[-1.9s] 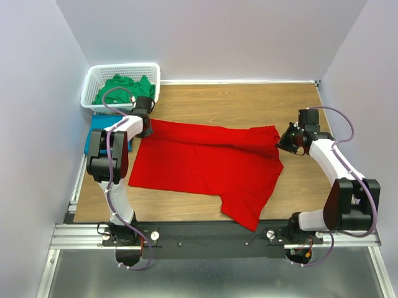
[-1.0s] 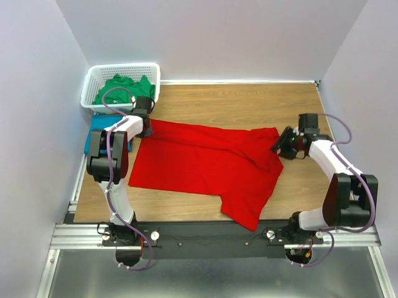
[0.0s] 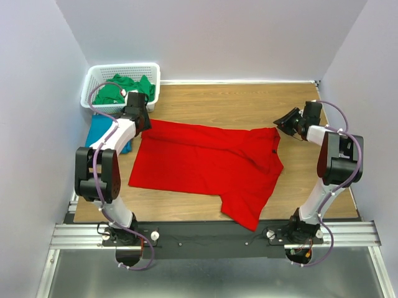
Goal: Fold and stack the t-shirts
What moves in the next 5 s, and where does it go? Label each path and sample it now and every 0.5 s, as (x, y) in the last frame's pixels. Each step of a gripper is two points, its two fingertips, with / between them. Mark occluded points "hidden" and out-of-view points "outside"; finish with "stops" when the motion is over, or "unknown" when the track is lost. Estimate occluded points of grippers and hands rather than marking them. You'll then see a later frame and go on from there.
robot's left gripper: (134, 129)/(144, 126) (148, 131)/(151, 130) (149, 130)/(152, 129) (149, 130)/(151, 129) (146, 131)/(156, 128) (148, 126)/(161, 122) (137, 135)/(151, 132) (136, 138)/(150, 135) (137, 139)/(151, 137) stops
robot's right gripper: (275, 123)/(277, 126) (273, 126)/(275, 129) (278, 128)/(278, 128) (283, 131)/(283, 131) (285, 130)/(287, 132) (258, 126)/(262, 127) (248, 161)/(254, 162) (254, 164)/(262, 165) (258, 166)/(263, 167) (261, 165)/(261, 165) (254, 139)/(254, 139)

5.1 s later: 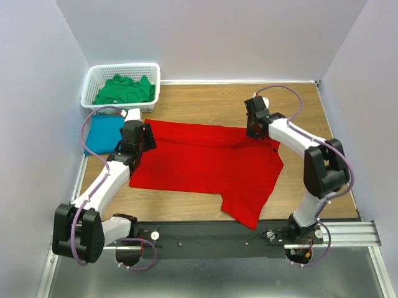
robot's right gripper: (252, 134)/(252, 134) (253, 128)/(260, 129) (242, 133)/(249, 136) (243, 139)/(248, 141) (242, 139)/(245, 142) (243, 141)/(243, 141) (245, 150)/(245, 150) (241, 158)/(244, 160) (277, 141)/(279, 143) (269, 135)/(276, 139) (264, 139)/(269, 141)

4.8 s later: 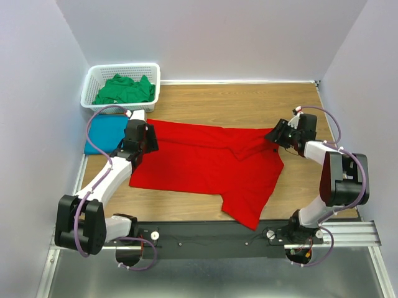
robot's right gripper: (265, 137)/(272, 140) (264, 143)/(266, 144) (265, 144)/(266, 145) (260, 157)/(260, 157) (259, 161)/(259, 161) (261, 167)/(264, 170) (242, 147)/(247, 148) (235, 161)/(239, 160) (237, 160)/(240, 160) (238, 159)/(238, 159) (233, 155)/(233, 155)

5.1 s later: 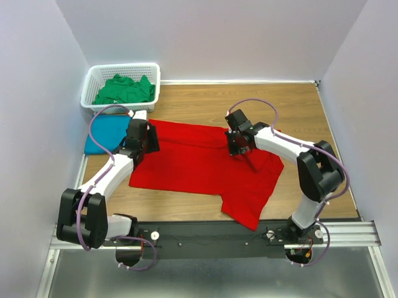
red t-shirt: (213, 165) (213, 165) (213, 165) (213, 165) (213, 165) (213, 165) (213, 165) (213, 165) (228, 159) (242, 151) (244, 150)
robot's left gripper: (143, 145)/(156, 143) (143, 145)/(156, 143) (143, 145)/(156, 144) (143, 145)/(156, 144) (143, 145)/(156, 144) (143, 145)/(157, 144) (143, 145)/(157, 144) (152, 127)/(163, 126) (156, 134)/(166, 133) (161, 124)/(171, 123) (170, 144)/(183, 144)
robot's right gripper: (230, 155)/(230, 155) (225, 153)/(225, 153) (232, 153)/(235, 153) (248, 165)/(260, 169) (248, 159)/(258, 166) (242, 161)/(249, 168) (257, 157)/(263, 162) (272, 133)/(274, 136) (284, 129)/(285, 130) (292, 110)/(295, 113) (279, 111)/(288, 116)

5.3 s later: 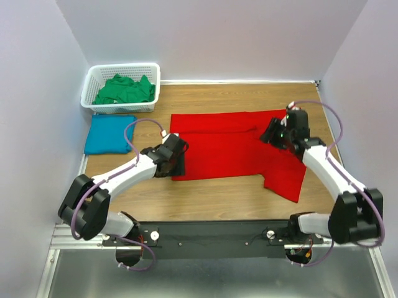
red t-shirt: (245, 149) (245, 149) (245, 149) (244, 149) (242, 148) (241, 149) (239, 149) (238, 149) (238, 149) (238, 149) (240, 142)
robot's left gripper: (167, 174)/(181, 173) (170, 179)/(180, 179) (171, 176)/(178, 176) (173, 177)/(177, 177) (165, 171)/(165, 171) (164, 166)/(164, 166) (165, 165)/(165, 165) (165, 165)/(165, 165) (163, 164)/(163, 164) (162, 165)/(162, 165) (166, 144)/(166, 144)
robot's right gripper: (261, 138)/(271, 142) (262, 156)/(273, 159) (262, 158)/(273, 162) (262, 159)/(273, 162) (268, 159)/(280, 163) (295, 164)/(301, 169) (293, 167)/(297, 171) (292, 170)/(296, 174) (295, 173)/(295, 173) (299, 169)/(299, 169) (300, 149)/(300, 149)

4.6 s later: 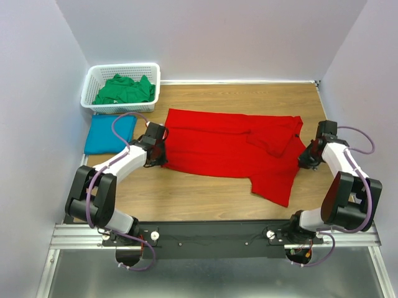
red t-shirt: (239, 149) (240, 140) (241, 134) (241, 133) (241, 133) (241, 133) (241, 133) (239, 132) (237, 131) stops
robot's left gripper: (163, 163)/(163, 163) (167, 142)/(167, 142) (167, 139)/(167, 139) (167, 139)/(167, 139) (167, 139)/(169, 139) (158, 134)/(170, 132) (132, 131)/(151, 125) (131, 133)/(150, 128) (132, 133)/(151, 128) (138, 137)/(157, 133) (146, 140)/(163, 138)
robot's right gripper: (300, 166)/(300, 166) (301, 146)/(301, 146) (298, 134)/(298, 134) (297, 131)/(297, 131) (296, 134)/(296, 135) (295, 120)/(306, 127) (271, 150)/(283, 154) (269, 160)/(273, 161) (270, 141)/(270, 141) (268, 114)/(268, 114) (261, 109)/(270, 112)

